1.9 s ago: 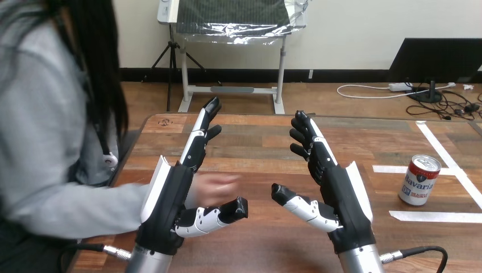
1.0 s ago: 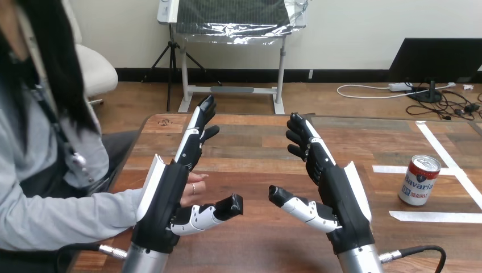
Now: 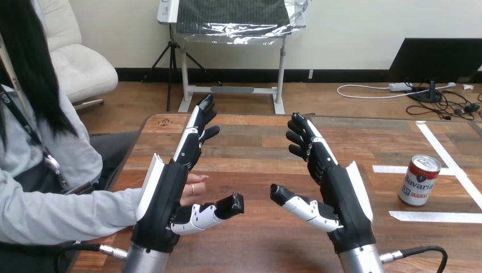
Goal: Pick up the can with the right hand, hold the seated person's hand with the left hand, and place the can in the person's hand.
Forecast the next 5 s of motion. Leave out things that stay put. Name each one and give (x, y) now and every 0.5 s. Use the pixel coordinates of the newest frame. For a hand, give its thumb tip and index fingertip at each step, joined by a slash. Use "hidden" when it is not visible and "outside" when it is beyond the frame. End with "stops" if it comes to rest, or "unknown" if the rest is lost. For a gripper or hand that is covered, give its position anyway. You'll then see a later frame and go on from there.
left robot hand: (240, 202)/(211, 96) (239, 201)/(210, 95) (238, 199)/(208, 94) (235, 198)/(206, 97) (232, 197)/(205, 99) (229, 196)/(204, 99) stops
right robot hand: (273, 191)/(295, 115) (282, 186)/(305, 112) (299, 172)/(324, 104) (321, 153)/(352, 86) (341, 142)/(375, 78) (359, 133)/(396, 73) (373, 124)/(413, 70) (385, 119)/(428, 71) (391, 119)/(438, 77) (393, 122)/(443, 85) (399, 123)/(453, 88)

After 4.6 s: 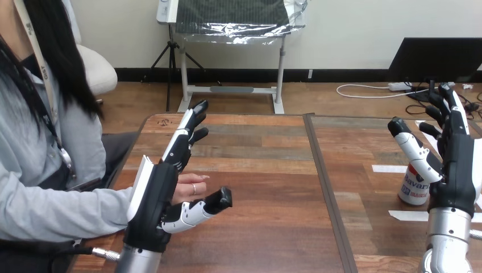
left robot hand: (227, 196)/(206, 101) (227, 196)/(205, 101) (226, 197)/(205, 101) (223, 196)/(201, 100) (221, 196)/(199, 100) (219, 196)/(197, 100) (218, 198)/(196, 102) (217, 199)/(196, 103) (215, 202)/(195, 106) stops
right robot hand: (393, 122)/(444, 86) (400, 124)/(456, 89) (407, 125)/(468, 92) (408, 130)/(470, 100) (401, 140)/(460, 110) (396, 151)/(454, 125) (392, 161)/(449, 135) (390, 164)/(446, 140) (390, 163)/(444, 142) (390, 161)/(444, 142) (390, 159)/(443, 141)

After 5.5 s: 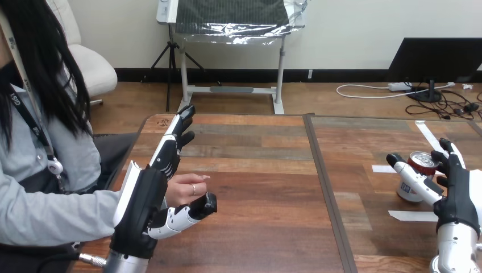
right robot hand: (390, 158)/(442, 140) (389, 158)/(442, 140) (390, 158)/(443, 140) (389, 155)/(443, 136) (390, 153)/(443, 132) (391, 151)/(444, 129) (392, 150)/(446, 128) (396, 150)/(450, 130) (397, 156)/(453, 137) (399, 165)/(456, 149) (397, 172)/(453, 158)

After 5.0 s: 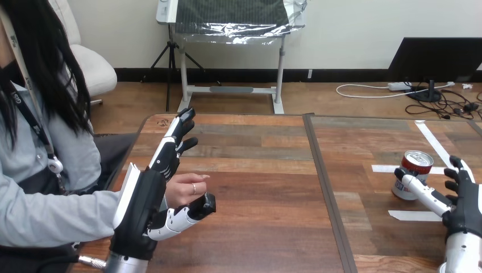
right robot hand: (397, 172)/(453, 158) (397, 176)/(453, 163) (395, 174)/(450, 161) (393, 174)/(446, 161) (391, 170)/(443, 157) (388, 167)/(440, 153) (385, 163)/(437, 149) (383, 160)/(436, 145) (382, 160)/(435, 144) (380, 160)/(432, 144) (379, 161)/(430, 145)

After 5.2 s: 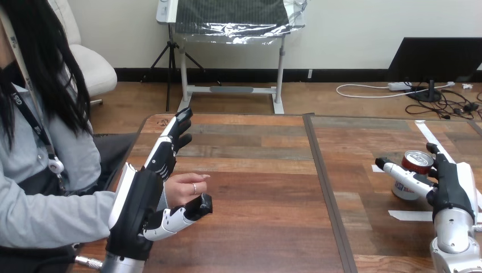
red and white Bavaria can: (413, 176) (408, 176) (404, 176) (398, 179) (394, 181) (394, 183) (397, 183) (399, 180) (399, 176) (397, 169) (395, 163)
left robot hand: (208, 203)/(189, 109) (207, 203)/(188, 108) (206, 202)/(188, 107) (206, 202)/(188, 107) (206, 204)/(188, 108) (207, 204)/(188, 109) (208, 204)/(190, 109) (208, 204)/(189, 109) (208, 203)/(187, 110) (209, 200)/(182, 111) (209, 198)/(177, 112)
right robot hand: (378, 161)/(429, 146) (377, 168)/(422, 148) (375, 174)/(415, 150) (376, 180)/(411, 156) (377, 181)/(408, 161) (378, 182)/(409, 163) (380, 181)/(411, 163) (382, 178)/(414, 160) (382, 174)/(414, 156) (380, 168)/(412, 149) (378, 162)/(410, 142)

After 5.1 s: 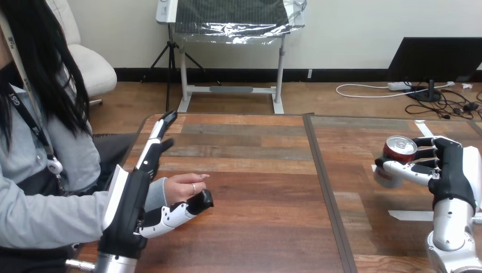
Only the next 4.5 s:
red and white Bavaria can: (395, 162) (387, 161) (379, 160) (371, 157) (363, 152) (355, 149) (347, 146) (340, 142) (335, 139) (334, 141)
left robot hand: (209, 198)/(175, 112) (203, 200)/(169, 117) (196, 203)/(162, 121) (190, 205)/(162, 127) (186, 208)/(170, 136) (181, 215)/(171, 145) (177, 223)/(169, 156) (175, 225)/(169, 162) (173, 220)/(169, 161) (160, 212)/(153, 149)
right robot hand: (377, 161)/(410, 141) (370, 161)/(402, 140) (362, 160)/(394, 139) (354, 158)/(386, 136) (346, 154)/(376, 129) (338, 152)/(368, 126) (331, 151)/(360, 123) (324, 148)/(352, 119) (319, 145)/(347, 114) (319, 148)/(346, 117)
person's hand: (209, 176)/(206, 186) (209, 175)/(206, 186) (209, 175)/(206, 186) (210, 176)/(206, 186) (210, 177)/(206, 189) (213, 181)/(208, 192) (216, 185)/(209, 196) (218, 188)/(211, 198) (218, 185)/(212, 194) (200, 140)/(206, 151)

